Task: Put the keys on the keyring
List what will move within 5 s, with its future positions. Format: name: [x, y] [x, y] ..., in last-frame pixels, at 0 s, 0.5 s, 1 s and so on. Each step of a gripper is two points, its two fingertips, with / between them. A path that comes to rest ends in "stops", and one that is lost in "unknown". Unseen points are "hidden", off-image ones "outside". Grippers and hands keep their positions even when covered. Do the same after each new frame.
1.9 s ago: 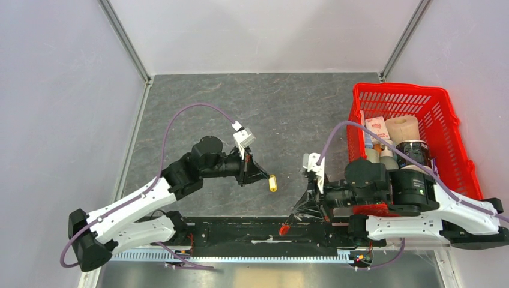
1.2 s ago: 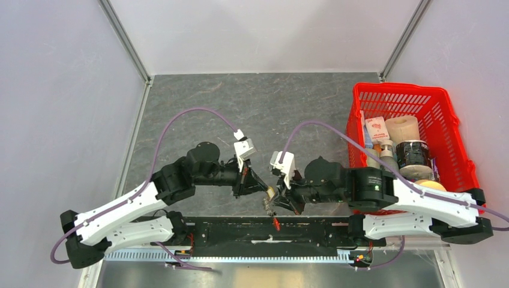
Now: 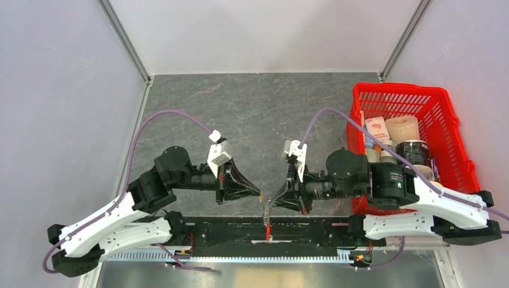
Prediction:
metal keyring with red handle: [267, 220] [260, 222] [256, 225] [254, 229] [252, 234] [248, 235] [243, 236] [243, 236] [241, 237] [236, 238] [236, 237]
key with yellow tag: [262, 197] [257, 202] [252, 208] [247, 213] [243, 217] [241, 219] [240, 221] [239, 221] [237, 220] [234, 222] [232, 224]
robot's left gripper: [260, 192]/[260, 192] [255, 196]/[255, 196] [250, 203]/[250, 203] [246, 206]/[246, 206] [241, 211]/[241, 211] [241, 211]/[241, 211] [238, 213]/[238, 213] [238, 213]/[238, 213] [236, 214]/[236, 214] stops
robot's right gripper: [270, 203]/[270, 203] [264, 201]/[264, 201] [260, 207]/[260, 207] [254, 214]/[254, 214] [251, 215]/[251, 215] [248, 216]/[248, 216] [247, 216]/[247, 216] [243, 216]/[243, 216] [244, 217]/[244, 217] [243, 218]/[243, 218] [237, 218]/[237, 218]

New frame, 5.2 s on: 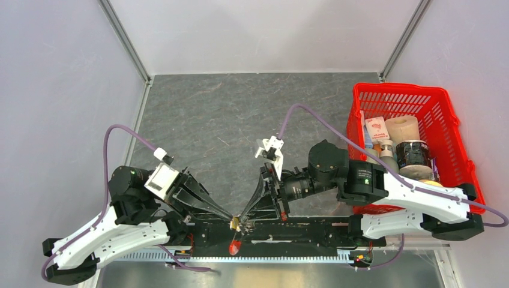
metal keyring with red handle: [240, 235] [248, 236] [245, 236] [266, 218] [278, 215] [279, 208] [271, 203] [262, 197] [237, 192] stops
key with yellow tag: [234, 224] [232, 224] [236, 220] [264, 188] [296, 178] [294, 185] hidden hidden [295, 185] [295, 185] hidden
robot's left gripper: [233, 216]/[233, 216] [233, 215]/[233, 215] [235, 212]/[235, 212] [270, 177]/[270, 177] [296, 167]/[297, 168] [278, 144]/[290, 156] [263, 150]/[270, 164] [244, 154]/[242, 175] [228, 159]/[223, 180] [230, 157]/[225, 176] [231, 157]/[228, 170]
robot's right gripper: [240, 218]/[240, 218] [250, 217]/[250, 217] [247, 217]/[247, 217] [272, 201]/[272, 201] [286, 198]/[286, 198] [288, 201]/[288, 201] [281, 197]/[281, 197] [261, 178]/[261, 178] [252, 170]/[252, 170] [241, 168]/[241, 168] [233, 170]/[233, 170]

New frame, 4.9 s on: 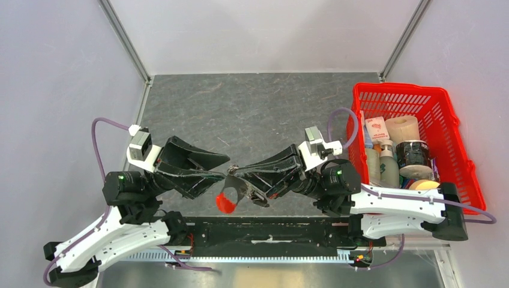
metal keyring with red handle: [236, 192] [227, 192] [230, 193] [230, 192] [229, 193] [230, 194] [230, 195] [232, 199] [222, 203] [225, 207] [226, 211]
robot's left gripper: [229, 157]/[225, 172] [231, 159]/[229, 168] [228, 161]/[225, 168] [230, 163]/[229, 169] [230, 167]/[230, 167] [230, 167]/[230, 167] [231, 169]/[231, 169] [235, 174]/[235, 174] [226, 182]/[226, 182] [226, 185]/[226, 185] [226, 187]/[226, 187]
robot's right gripper: [234, 170]/[234, 170] [233, 170]/[233, 170] [237, 168]/[237, 168] [233, 170]/[233, 170] [232, 170]/[232, 170] [232, 170]/[232, 170] [251, 169]/[251, 163] [264, 146]/[273, 137] [286, 168]/[296, 167] [294, 186]/[303, 187] [290, 181]/[297, 183]

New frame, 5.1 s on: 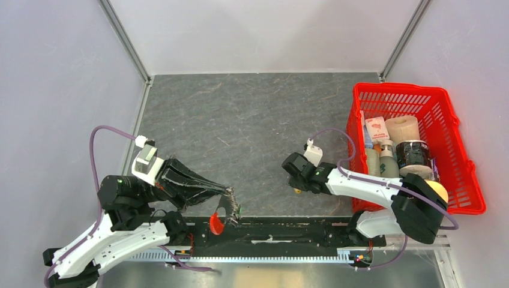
metal keyring with red handle: [225, 212] [224, 207] [227, 209] [232, 209] [235, 211] [237, 212] [241, 213] [240, 216] [239, 211] [238, 215] [238, 209]
key with yellow tag: [295, 185] [295, 185] [294, 180] [285, 171] [275, 178] [265, 185] [258, 192] [251, 196] [249, 198] stops
robot's left gripper: [226, 187]/[226, 187] [227, 187]/[227, 187] [228, 187]/[228, 187] [235, 186]/[235, 186] [233, 196]/[233, 196] [246, 195]/[246, 195] [248, 193]/[248, 193] [249, 192]/[249, 192] [245, 191]/[245, 191] stops
robot's right gripper: [290, 180]/[297, 183] [292, 182]/[294, 183] [296, 177]/[296, 177] [286, 161]/[286, 161] [280, 183]/[280, 183] [267, 182]/[267, 182] [261, 187]/[261, 187] [251, 189]/[251, 189] stops

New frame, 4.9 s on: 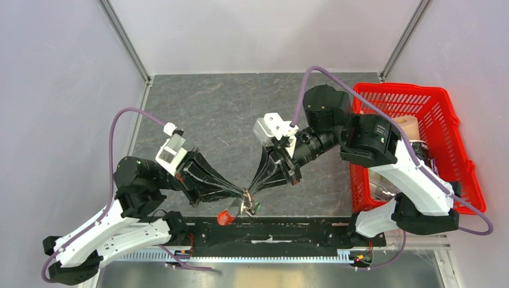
metal keyring with red handle: [239, 208] [234, 211] [234, 206] [247, 232] [253, 244] stops
key with yellow tag: [247, 198] [250, 204] [246, 205] [262, 248] [271, 270] [272, 271] [272, 271] hidden hidden hidden hidden
robot's left gripper: [244, 191]/[244, 191] [242, 188]/[242, 188] [242, 183]/[242, 183] [234, 176]/[234, 176] [229, 177]/[229, 177] [232, 180]/[232, 180] [225, 185]/[225, 186] [217, 189]/[217, 191] [220, 192]/[220, 194] [222, 191]/[223, 193] [224, 190]/[224, 193]
robot's right gripper: [249, 192]/[249, 192] [251, 197]/[251, 197] [249, 199]/[249, 199] [258, 183]/[257, 168] [263, 182]/[271, 173] [277, 221]/[283, 215] [270, 262]/[276, 252] [267, 270]/[275, 258] [274, 269]/[279, 255] [269, 274]/[272, 259] [271, 270]/[273, 258]

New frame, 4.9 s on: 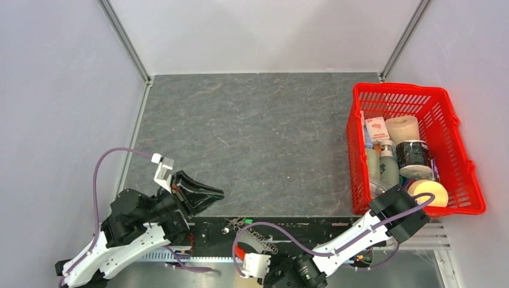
metal keyring with red handle: [254, 243] [253, 242] [252, 242] [253, 244] [258, 242] [243, 230] [239, 230] [236, 230] [232, 232] [229, 234] [226, 232]
key with yellow tag: hidden hidden hidden hidden hidden [256, 230] [249, 225] [242, 220] [239, 220] stops
robot's left gripper: [224, 190]/[224, 193] [224, 190]/[225, 193] [224, 191]/[225, 193] [227, 191]/[228, 194] [231, 193]/[230, 200] [237, 192]/[229, 209] [238, 197]/[225, 215] [235, 203]/[224, 218] [232, 208]/[225, 216] [233, 208]/[225, 218] [231, 212]/[231, 212]
robot's right gripper: [272, 270]/[274, 257] [269, 267]/[270, 260] [268, 263]/[268, 263] [259, 247]/[259, 247] [257, 232]/[257, 232] [249, 216]/[249, 216] [243, 221]/[243, 221] [233, 209]/[233, 209] [230, 207]/[230, 207] stops

